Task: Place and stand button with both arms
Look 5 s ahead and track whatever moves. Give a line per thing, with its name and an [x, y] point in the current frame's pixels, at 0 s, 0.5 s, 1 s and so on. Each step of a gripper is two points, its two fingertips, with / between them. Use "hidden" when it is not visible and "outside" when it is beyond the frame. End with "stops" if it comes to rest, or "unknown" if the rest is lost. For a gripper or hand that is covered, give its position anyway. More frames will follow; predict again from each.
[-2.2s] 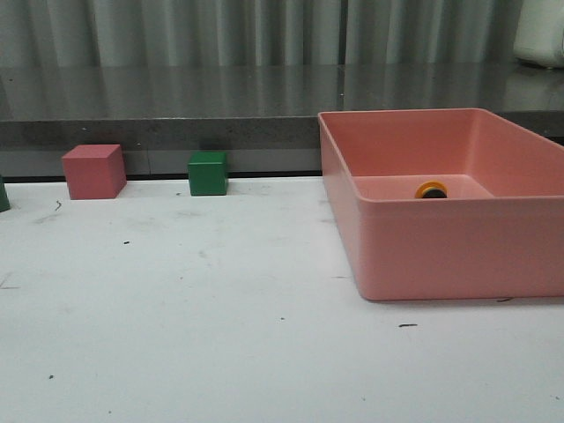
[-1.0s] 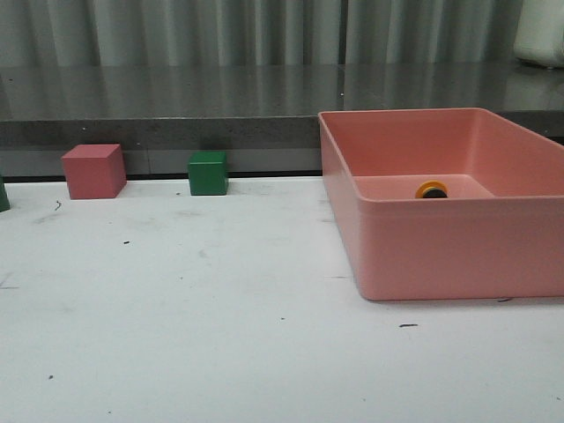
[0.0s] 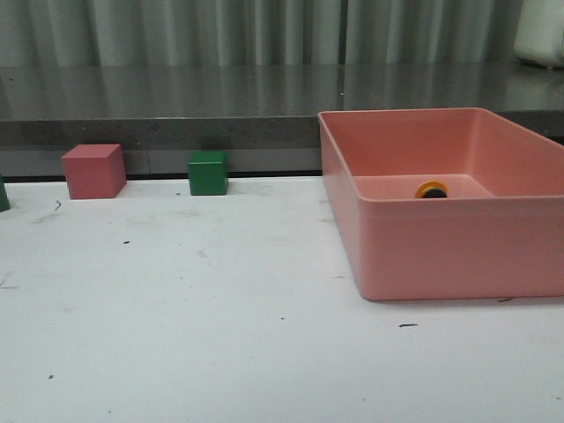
yellow-capped push button: [437, 210] [437, 210] [437, 210] [437, 210] [445, 191] [424, 106] [326, 38] [112, 159] [128, 199] [145, 240] [153, 259]
robot's right gripper: outside outside [431, 125]/[493, 135] [412, 201]/[467, 210] [421, 216]/[453, 221] [421, 102]/[454, 109] [278, 35]/[317, 46] [61, 171]/[115, 179] [130, 253]/[171, 257] [120, 257]/[173, 264] [113, 103]/[135, 108]

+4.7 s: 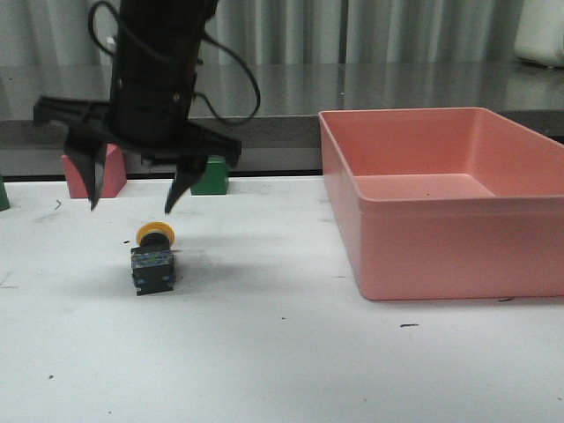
yellow-capped push button: [153, 259] [153, 259] [153, 259] [153, 259] [153, 259] [153, 259] [153, 259] [153, 259] [153, 259] [153, 259] [141, 259]
robot's left gripper: outside outside outside outside outside outside outside [108, 162]/[184, 147] [106, 213]/[181, 208] [100, 269]/[174, 258] [117, 280]/[164, 273]
robot's right gripper: [103, 192]/[159, 203] [159, 45]/[159, 45] [477, 5]/[477, 5] outside outside outside stops

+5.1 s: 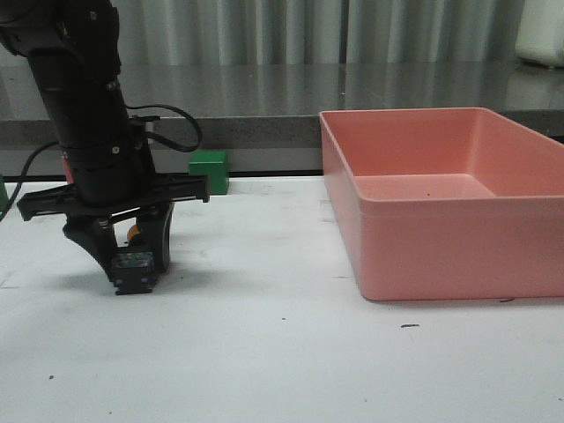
yellow-capped push button: [137, 259] [126, 226] [92, 168] [57, 174] [62, 224] [62, 257] [52, 262] stops
robot's left gripper: [122, 279]/[159, 274] [117, 228]/[152, 226] [98, 195]/[130, 191] [50, 232]/[80, 232] [57, 267]/[86, 271] [49, 264]/[94, 270] [55, 228]/[100, 235] outside/[47, 57] outside outside outside

